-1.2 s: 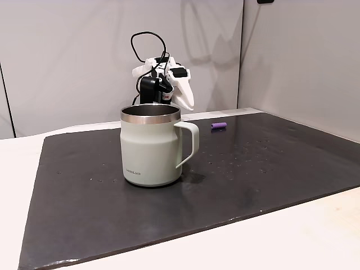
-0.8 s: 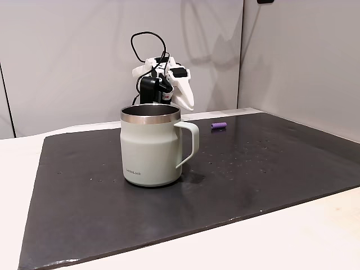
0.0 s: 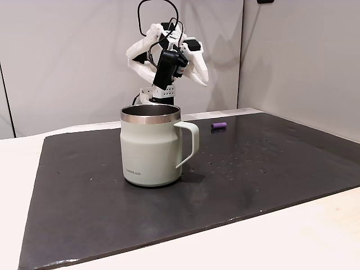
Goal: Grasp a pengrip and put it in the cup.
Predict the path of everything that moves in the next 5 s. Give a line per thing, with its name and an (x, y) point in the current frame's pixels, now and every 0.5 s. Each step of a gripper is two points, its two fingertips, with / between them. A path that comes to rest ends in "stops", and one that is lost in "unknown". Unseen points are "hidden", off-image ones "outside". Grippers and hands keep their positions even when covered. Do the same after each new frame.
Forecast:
purple pen grip: (219, 125) (219, 125) (219, 125) (219, 125) (219, 125) (219, 125) (218, 125) (215, 125) (221, 107) (232, 79) (206, 70)
white robot gripper: (205, 86)/(207, 84) (219, 74)/(224, 71) (227, 82)/(239, 76) (218, 95)/(231, 95) (214, 106)/(227, 110) (214, 116)/(226, 121) (213, 122)/(225, 128) (214, 123)/(219, 127) (220, 107)/(224, 109) (230, 80)/(235, 80) (204, 71)/(208, 71)

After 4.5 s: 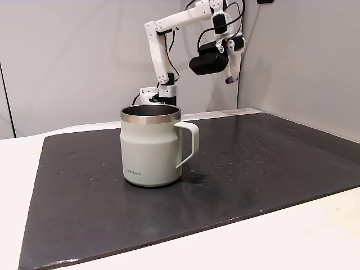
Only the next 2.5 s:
purple pen grip: (232, 79) (206, 70) (180, 61) (159, 53) hidden hidden
white robot gripper: (230, 80)/(235, 80) (204, 71)/(208, 71) (179, 62)/(182, 62) (157, 55)/(159, 50) (152, 56)/(152, 32) (147, 57)/(145, 13)

